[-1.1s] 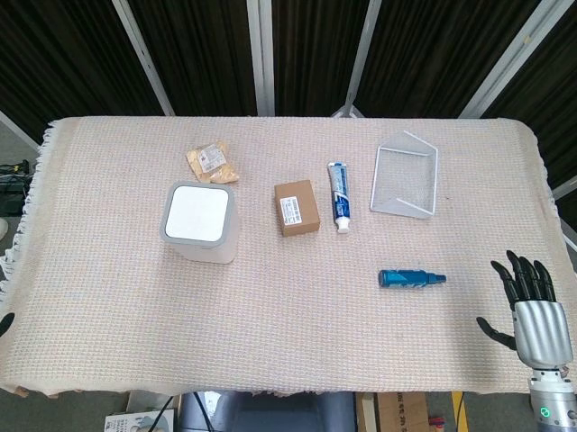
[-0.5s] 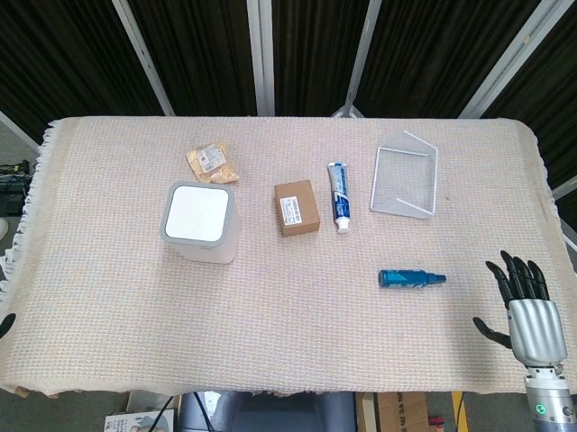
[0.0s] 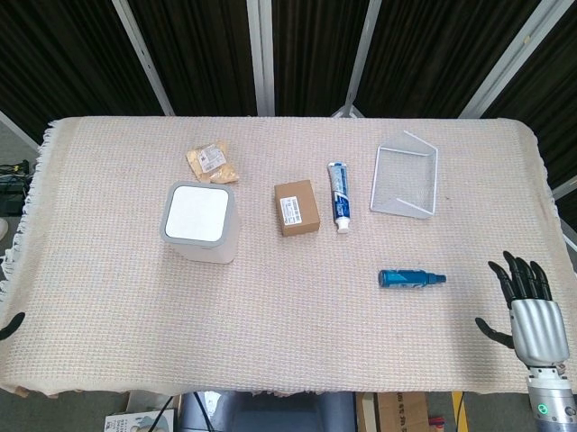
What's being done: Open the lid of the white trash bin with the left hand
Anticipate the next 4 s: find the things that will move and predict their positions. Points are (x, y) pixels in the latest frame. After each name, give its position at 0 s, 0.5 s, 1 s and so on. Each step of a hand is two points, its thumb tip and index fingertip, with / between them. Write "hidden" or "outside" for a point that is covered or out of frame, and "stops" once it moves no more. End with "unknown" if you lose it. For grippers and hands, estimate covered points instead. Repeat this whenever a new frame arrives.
left robot hand: (23, 314)/(0, 259) (78, 285)/(75, 228) (147, 251)/(161, 208) (179, 251)/(199, 219) (186, 255)/(204, 225) (183, 253)/(199, 224) (150, 263)/(161, 229) (89, 300)/(90, 254) (62, 328)/(56, 276)
right robot hand: (478, 320)/(490, 263) (474, 320)/(485, 264) (473, 320)/(485, 263) (476, 318)/(490, 262) (476, 317)/(490, 260) (475, 316)/(489, 261) (473, 317)/(487, 261) (470, 320)/(482, 264) (468, 323)/(478, 266)

